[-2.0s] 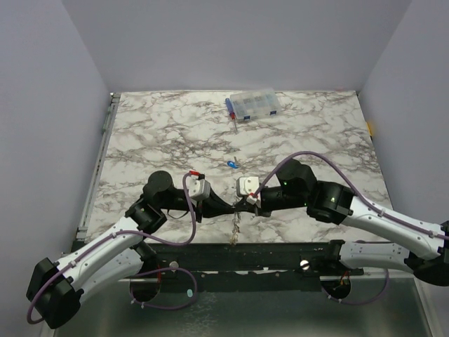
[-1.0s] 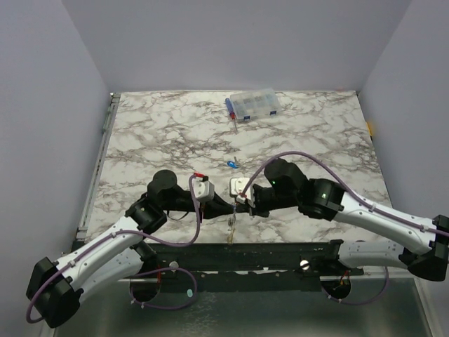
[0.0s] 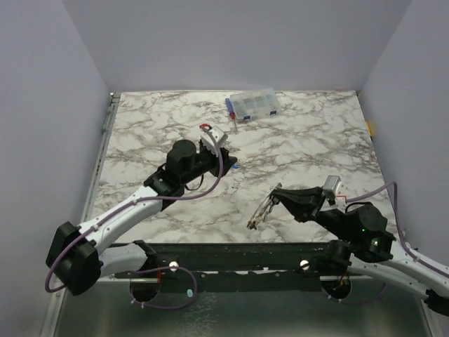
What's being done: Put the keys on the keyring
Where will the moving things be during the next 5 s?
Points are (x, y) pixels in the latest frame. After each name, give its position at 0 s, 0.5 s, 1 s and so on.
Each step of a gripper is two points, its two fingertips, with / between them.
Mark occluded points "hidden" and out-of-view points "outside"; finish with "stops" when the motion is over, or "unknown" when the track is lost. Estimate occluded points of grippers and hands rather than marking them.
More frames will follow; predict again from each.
metal keyring with tagged keys: (264, 208) (286, 213) (297, 216) (298, 218) (299, 219) (302, 218) (302, 218) (301, 218) (302, 218) (299, 220) (302, 218)
robot's left gripper: (230, 152)/(237, 158) (246, 168)/(251, 175) (245, 163)/(249, 171) (238, 163)/(239, 172) (237, 163)/(238, 171) (240, 163)/(240, 170) (244, 165)/(243, 173) (246, 161)/(245, 170) (247, 165)/(246, 173) (247, 169)/(247, 171) (247, 170)/(247, 170)
robot's right gripper: (274, 189)/(274, 189) (303, 191)/(303, 191) (310, 202)/(310, 202) stops

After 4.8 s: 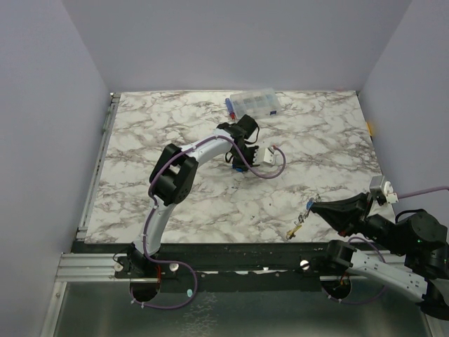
metal keyring with tagged keys: (302, 218) (302, 219) (301, 220) (298, 219) (297, 217) (296, 218) (295, 217) (293, 213) stops
robot's left gripper: (247, 170)/(247, 170) (247, 166)/(247, 166) (246, 169)/(251, 175) (243, 168)/(251, 171) (242, 168)/(248, 170) (244, 170)/(244, 170) (246, 164)/(246, 164) (239, 161)/(253, 165) (236, 168)/(247, 172) (239, 170)/(243, 171) (240, 172)/(240, 172)
robot's right gripper: (312, 204)/(312, 204) (314, 204)/(314, 204) (313, 204)/(313, 204) (309, 203)/(309, 203) (307, 203)/(307, 203) (307, 203)/(307, 203) (305, 201)/(305, 201) (302, 198)/(302, 198) stops

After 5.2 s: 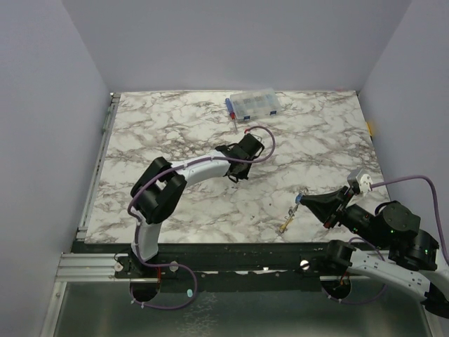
metal keyring with tagged keys: (293, 211) (292, 211) (270, 210) (249, 211) (242, 209) (241, 208) (239, 211) (239, 212) (238, 211) (237, 209) (239, 206)
robot's left gripper: (240, 174)/(240, 174) (242, 168)/(242, 168) (236, 184)/(236, 184) (236, 190)/(236, 190) stops
robot's right gripper: (302, 196)/(302, 196) (302, 194)/(302, 194) (276, 194)/(276, 194) (254, 196)/(254, 196) (246, 193)/(246, 193) (244, 193)/(244, 193) (243, 192)/(243, 192) (240, 193)/(240, 193) (239, 195)/(239, 195) (241, 198)/(241, 198) (245, 191)/(245, 191)

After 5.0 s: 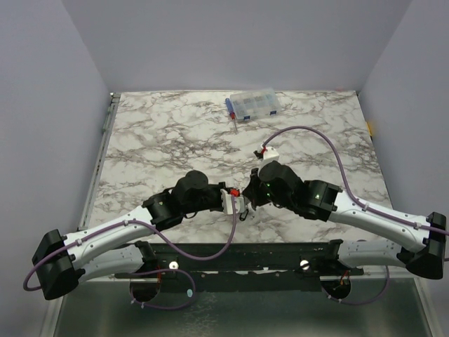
robot's right gripper: (245, 191)/(245, 191) (243, 192)/(243, 192) (242, 193)/(242, 193) (241, 195)/(241, 195) (242, 199)/(242, 199) (243, 191)/(243, 191) (242, 193)/(242, 193) (242, 196)/(242, 196) (241, 199)/(241, 199) (237, 196)/(241, 193) (237, 197)/(247, 187)

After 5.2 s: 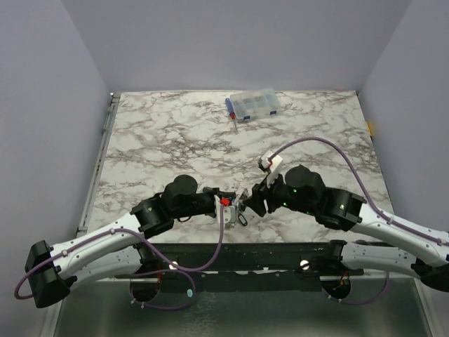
robot's right gripper: (244, 201)/(254, 189) (243, 213)/(248, 200) (241, 205)/(245, 195) (240, 202)/(245, 192) (240, 200)/(242, 196) (240, 196)/(240, 196) (239, 195)/(239, 195) (238, 194)/(238, 194) (238, 203)/(245, 192) (242, 207)/(248, 193) (238, 209)/(245, 192)

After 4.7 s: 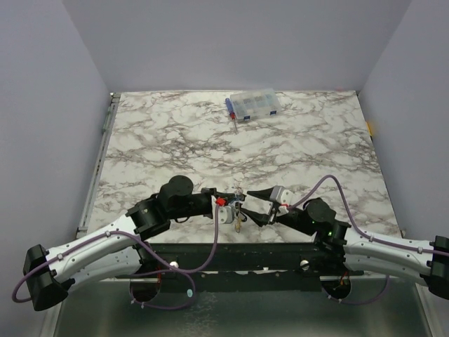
key with blue tag: (236, 201) (235, 200) (234, 198) (233, 198) (231, 197) hidden (227, 193) (235, 191) hidden (243, 202) (244, 199)
robot's left gripper: (236, 197)/(236, 197) (236, 198)/(236, 198) (235, 198)/(235, 198) (234, 197)/(234, 197) (232, 193)/(232, 193) (232, 194)/(232, 194) (235, 185)/(235, 185) (242, 184)/(242, 184) (247, 183)/(248, 183) (259, 181)/(266, 188) (230, 171)/(239, 183)
robot's right gripper: (240, 208)/(247, 192) (237, 204)/(243, 190) (237, 203)/(240, 194) (237, 198)/(237, 197) (233, 193)/(233, 193) (233, 194)/(233, 194) (234, 182)/(234, 182) (240, 182)/(240, 182) (243, 181)/(243, 180) (243, 190)/(243, 190) (249, 190)/(249, 190)

